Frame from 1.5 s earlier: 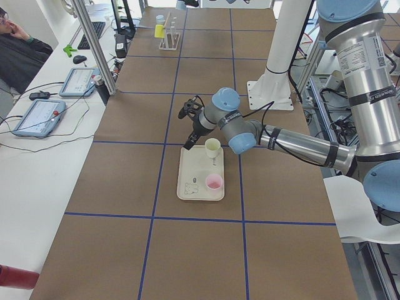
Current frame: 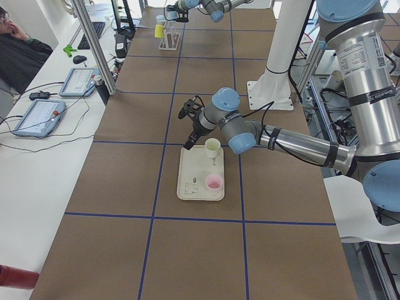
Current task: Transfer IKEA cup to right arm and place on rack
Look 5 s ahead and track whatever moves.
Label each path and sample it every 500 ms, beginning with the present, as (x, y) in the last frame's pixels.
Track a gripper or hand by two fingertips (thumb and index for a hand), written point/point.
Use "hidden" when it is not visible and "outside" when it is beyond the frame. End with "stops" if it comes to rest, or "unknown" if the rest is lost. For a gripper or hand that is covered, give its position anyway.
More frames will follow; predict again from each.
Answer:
light blue cup: (172, 15) (172, 15) (173, 16) (173, 16) (174, 17) (174, 20) (173, 23) (174, 24) stops
robot's left gripper: (185, 147)/(195, 133) (185, 147)/(196, 132) (185, 147)/(196, 132) (185, 147)/(195, 132) (185, 147)/(195, 133) (185, 147)/(195, 133) (185, 147)/(195, 133) (185, 147)/(195, 133) (185, 148)/(195, 134) (185, 155)/(195, 140) (191, 179)/(200, 164)
robot's right gripper: (178, 11)/(170, 11) (177, 13)/(169, 12) (177, 12)/(169, 12) (178, 12)/(170, 11) (179, 13)/(171, 12) (180, 15)/(172, 15) (180, 18)/(172, 18) (182, 18)/(171, 19) (183, 24)/(172, 22) (191, 36)/(179, 30) (203, 53)/(192, 46)

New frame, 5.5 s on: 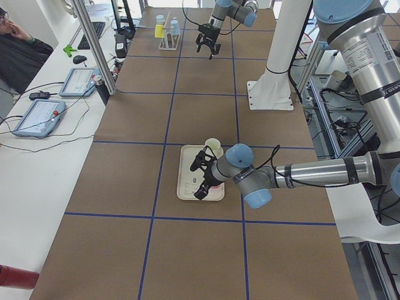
pink cup: (214, 183) (214, 183) (214, 183) (214, 183) (213, 182) (211, 178) (208, 169) (204, 160) (205, 129) (206, 98) (206, 67)
robot's left gripper: (196, 194)/(204, 178) (203, 193)/(211, 177) (206, 190)/(210, 181) (207, 189)/(210, 183) (207, 189)/(210, 184) (207, 184)/(207, 184) (205, 178)/(205, 178) (201, 165)/(201, 165) (202, 136)/(202, 135) (203, 100)/(203, 100) (206, 76)/(206, 76)
robot's right gripper: (210, 60)/(199, 53) (211, 60)/(200, 54) (211, 60)/(200, 54) (211, 60)/(200, 54) (211, 60)/(200, 54) (211, 60)/(200, 54) (211, 60)/(200, 54) (212, 62)/(201, 55) (212, 71)/(200, 66) (217, 77)/(204, 73) (221, 80)/(208, 77)

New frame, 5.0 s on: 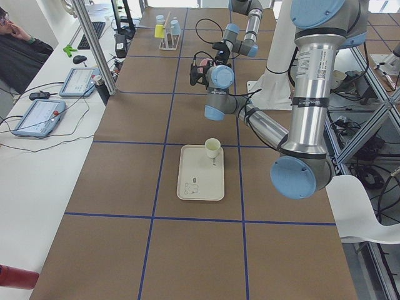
pink cup: (206, 64) (209, 65) (212, 66) (213, 67) (214, 70) (214, 71) (215, 71) (215, 71) (211, 71) (202, 72) (197, 52)
robot's left gripper: (206, 75)/(206, 75) (208, 73)/(208, 73) (213, 76)/(213, 75) (215, 77)/(215, 76) (215, 80)/(215, 80) (215, 80)/(215, 80) (215, 80)/(215, 80) (215, 82)/(215, 76) (211, 94)/(212, 77) (204, 125)/(208, 109) (203, 146)/(211, 129)
robot's right gripper: (221, 80)/(208, 77) (225, 79)/(211, 76) (226, 78)/(212, 75) (226, 78)/(212, 75) (226, 77)/(212, 74) (225, 77)/(212, 75) (223, 78)/(213, 76) (223, 78)/(213, 76) (221, 78)/(211, 75) (209, 77)/(200, 73) (204, 58)/(196, 52)

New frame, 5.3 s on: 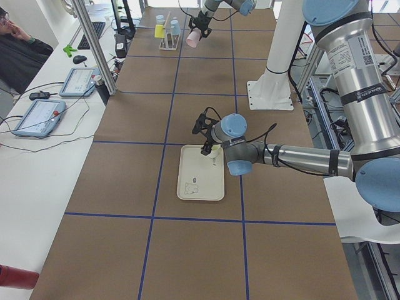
pink cup: (194, 38) (190, 31) (185, 25) (181, 20) (175, 23) (174, 24) (173, 26) (173, 28) (173, 29) stops
robot's right gripper: (200, 40)/(192, 35) (195, 20)/(186, 17) (190, 14)/(182, 14) (185, 12)/(177, 13) (179, 15)/(171, 16) (177, 16)/(169, 17) (177, 16)/(169, 17) (176, 20)/(168, 21) stops

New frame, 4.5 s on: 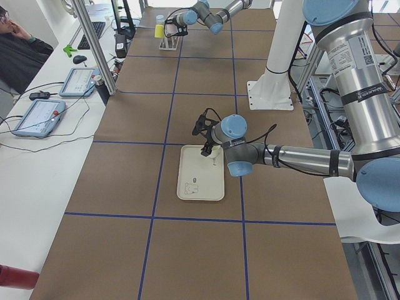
pale yellow cup: (212, 148) (212, 148) (212, 148) (212, 148) (212, 148) (212, 148) (212, 147) (212, 136) (212, 120) (212, 104) (212, 82)
robot's left gripper: (203, 150)/(211, 133) (203, 150)/(211, 133) (202, 150)/(210, 134) (201, 156)/(209, 140) (205, 157)/(212, 142) (208, 160)/(213, 145) (209, 155)/(211, 149) (210, 150)/(210, 150) (207, 141)/(207, 141) (206, 112)/(206, 112) (209, 83)/(209, 82)
robot's right gripper: (176, 22)/(168, 23) (177, 22)/(167, 23) (181, 29)/(170, 26) (185, 42)/(174, 36) (194, 50)/(183, 43) (200, 53)/(189, 47) (201, 55)/(190, 49) (201, 55)/(191, 49) (205, 60)/(194, 55) (211, 72)/(198, 68) (216, 78)/(203, 76)

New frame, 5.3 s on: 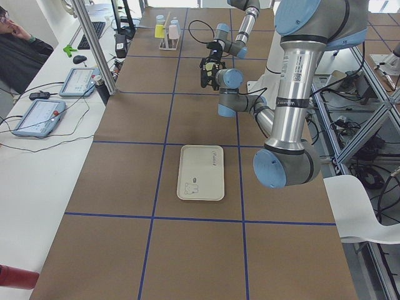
pale yellow cup: (211, 68) (211, 68) (214, 70) (214, 71) (214, 71) (214, 71) (213, 71) (209, 71) (204, 69) (198, 51) (193, 32)
hand on the right: (9, 26)/(6, 20) (9, 26)/(6, 20) (9, 26)/(6, 20) (9, 26)/(6, 20) (8, 27)/(5, 21) (9, 28)/(5, 22) (15, 35)/(11, 30) (28, 47)/(23, 49) (39, 58)/(33, 65) (38, 59)/(34, 66) (38, 60)/(35, 68)
robot's left gripper: (211, 77)/(211, 77) (211, 78)/(211, 77) (214, 79)/(214, 79) (214, 80)/(214, 79) (213, 81)/(213, 81) (214, 79)/(214, 79) (214, 79)/(214, 78) (213, 85)/(214, 73) (209, 99)/(210, 84) (204, 120)/(207, 105) (191, 149)/(198, 136)
robot's right gripper: (217, 78)/(204, 75) (220, 77)/(206, 75) (221, 77)/(207, 75) (222, 77)/(208, 75) (222, 76)/(208, 74) (221, 77)/(209, 75) (221, 77)/(209, 75) (219, 77)/(209, 75) (208, 76)/(198, 74) (193, 66)/(184, 61) (194, 42)/(186, 37)

